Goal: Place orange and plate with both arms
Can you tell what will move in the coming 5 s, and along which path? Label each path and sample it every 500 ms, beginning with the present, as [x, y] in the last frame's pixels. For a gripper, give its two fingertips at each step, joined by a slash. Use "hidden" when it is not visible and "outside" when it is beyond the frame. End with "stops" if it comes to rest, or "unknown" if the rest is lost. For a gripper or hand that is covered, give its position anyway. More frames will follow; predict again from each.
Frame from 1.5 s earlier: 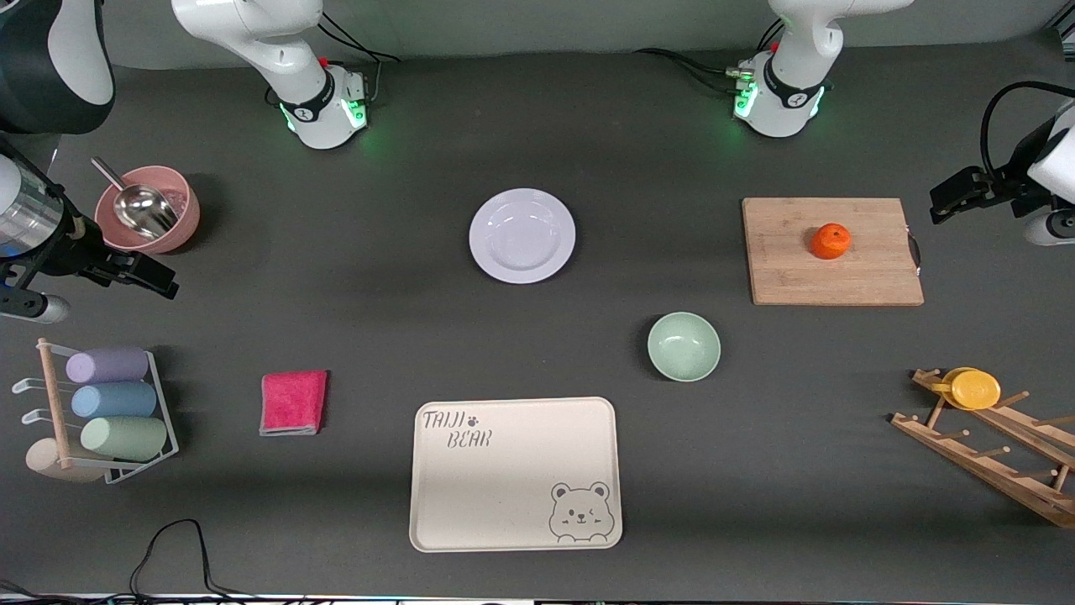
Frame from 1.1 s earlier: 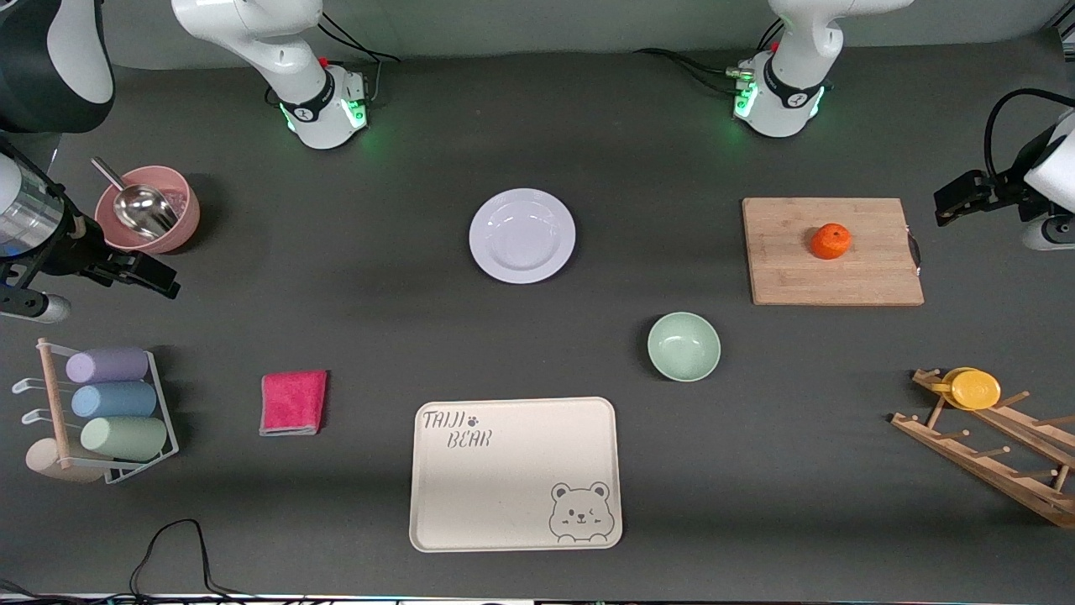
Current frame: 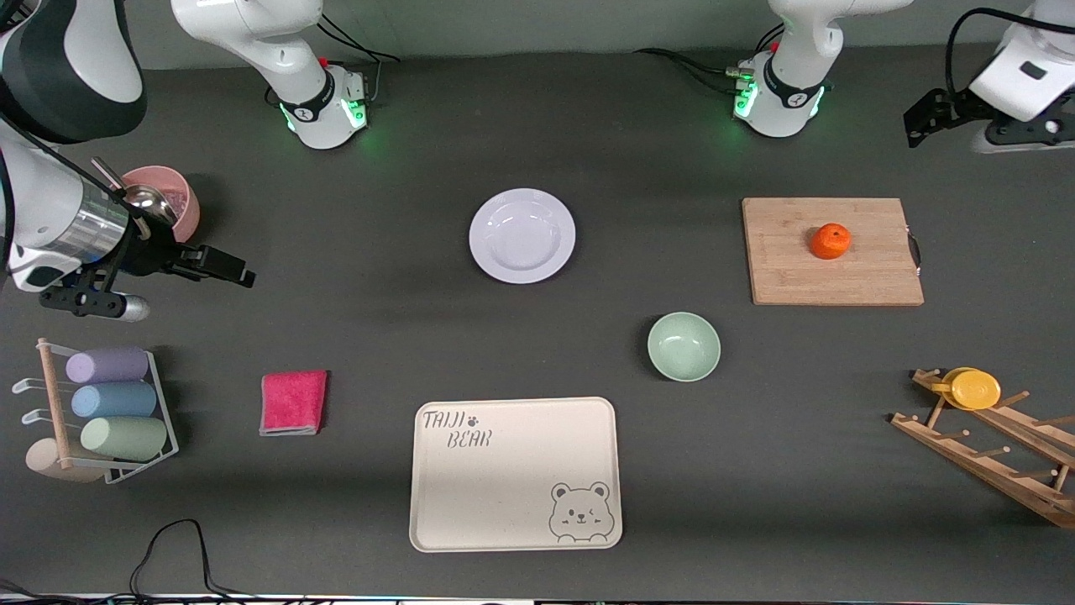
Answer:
orange: [830, 240] [830, 240] [830, 240] [830, 240] [830, 240] [832, 239] [836, 237] [845, 232] [913, 195] [916, 166] [761, 188]
robot's left gripper: [915, 142]/[986, 137] [877, 171]/[936, 167] [843, 195]/[894, 191] [834, 215]/[882, 212] [817, 238]/[861, 236] [812, 237]/[855, 234] [816, 237]/[847, 235] [827, 228]/[859, 226] [891, 193]/[936, 190] [913, 155]/[967, 155] [729, 179]/[776, 175]
robot's right gripper: [201, 276]/[249, 282] [255, 277]/[292, 284] [287, 273]/[318, 274] [295, 280]/[322, 280] [310, 282]/[333, 280] [317, 282]/[339, 279] [333, 284]/[351, 279] [342, 285]/[357, 278] [350, 288]/[363, 281] [358, 287]/[371, 278] [372, 286]/[383, 278]

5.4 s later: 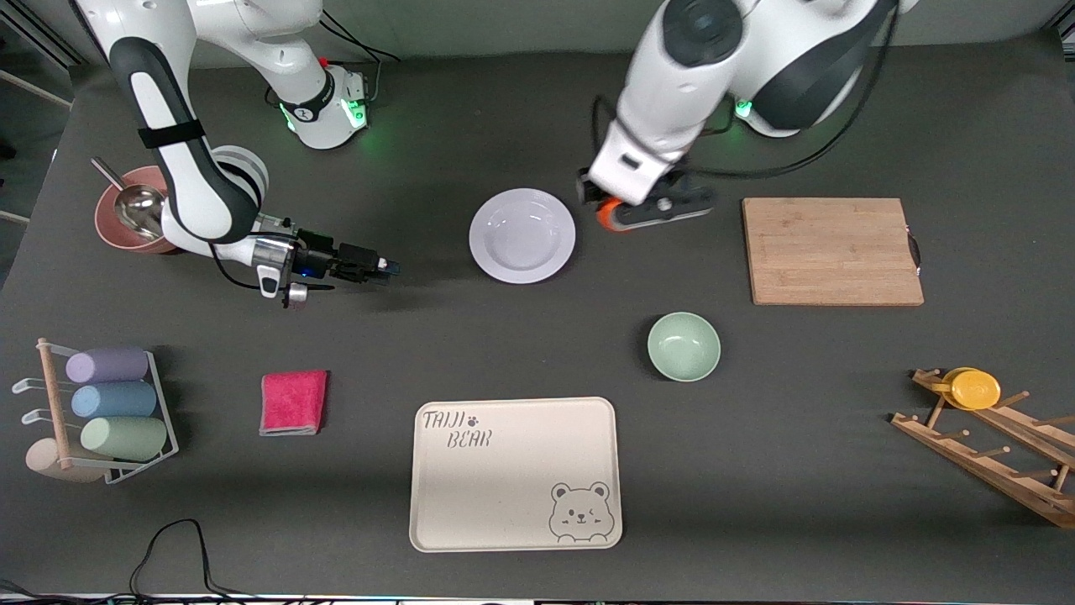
orange: [616, 212] hidden hidden [526, 237] stops
robot's left gripper: [597, 205]/[638, 197] [518, 234]/[552, 226] [508, 246]/[539, 238] [506, 236]/[535, 229] [500, 231]/[539, 222] [524, 259]/[568, 247] [629, 285]/[683, 274] [774, 270]/[836, 257] [905, 252]/[971, 240] [960, 233]/[1032, 219] [946, 231]/[1017, 221]
robot's right gripper: [390, 279]/[400, 270] [400, 276]/[409, 267] [418, 275]/[426, 266] [428, 271]/[437, 259] [437, 265]/[446, 253] [451, 259]/[460, 246] [465, 253]/[475, 238] [473, 249]/[483, 234] [481, 247]/[487, 237] [486, 242]/[486, 241] [487, 247]/[488, 246]

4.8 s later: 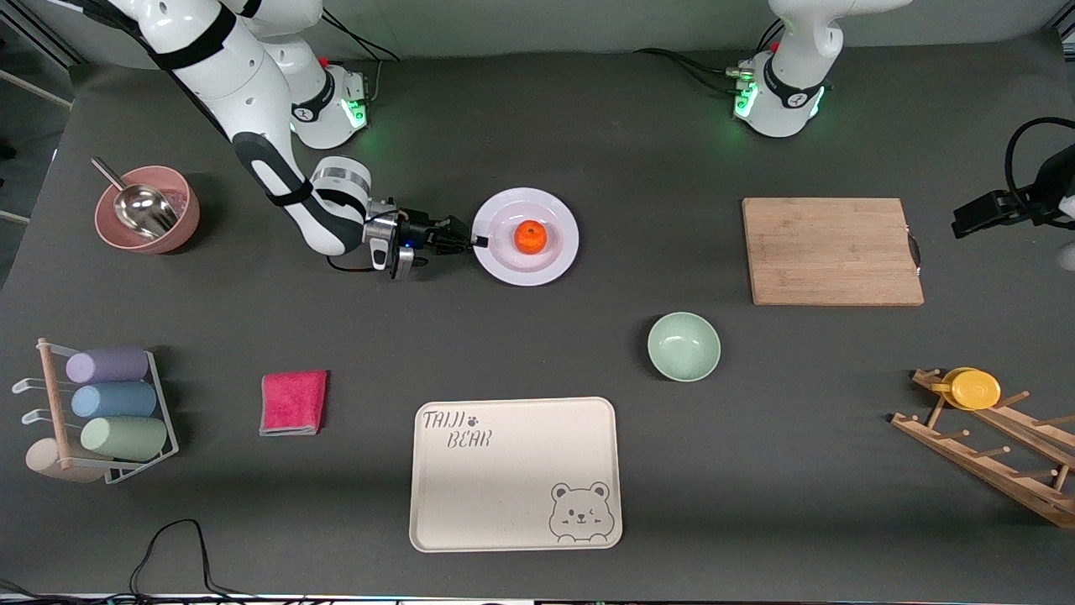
orange: [529, 237] [535, 253] [543, 294] [526, 378] [503, 467] [498, 502] [507, 502] [514, 500] stops
pale lavender plate: [526, 237] [529, 251] [538, 292] [519, 371] [493, 459] [487, 492] [495, 492] [503, 490] stops
robot's left gripper: [959, 231]/[1032, 219] [940, 232]/[1012, 222] [938, 230]/[1008, 220] [936, 232]/[1006, 222] [933, 234]/[1003, 224] [933, 234]/[1002, 224] [932, 234]/[1002, 224] [932, 234]/[1001, 225] [931, 235]/[1001, 225] [923, 235]/[993, 227] [867, 260]/[931, 252]
robot's right gripper: [487, 244]/[487, 243] [489, 257]/[490, 256] [494, 293]/[494, 292] [468, 372]/[468, 371] [438, 459]/[438, 459] [436, 496]/[436, 497] [450, 490]/[451, 490] [459, 489]/[459, 489] [459, 485]/[465, 488] [422, 491]/[451, 495] [379, 484]/[417, 487]

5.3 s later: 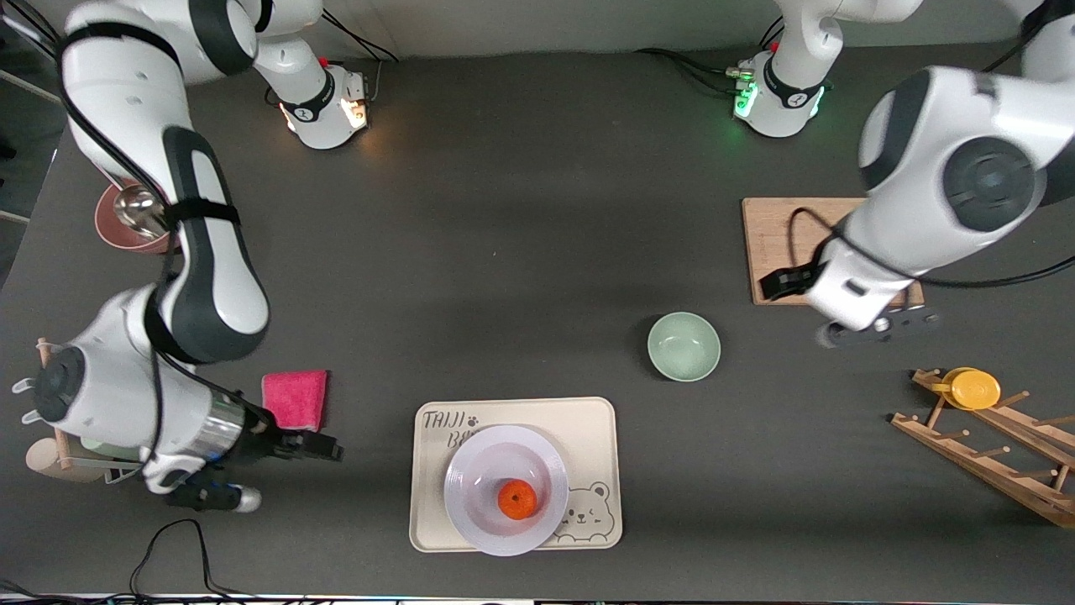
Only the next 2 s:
robot's left gripper: [774, 294]/[835, 283] [693, 346]/[750, 333] [750, 338]/[810, 326] [843, 259]/[907, 249] [912, 210]/[981, 200]
robot's right gripper: [291, 453]/[337, 456] [166, 359]/[221, 363] [98, 279]/[160, 288] [117, 237]/[181, 243] [126, 238]/[187, 244]

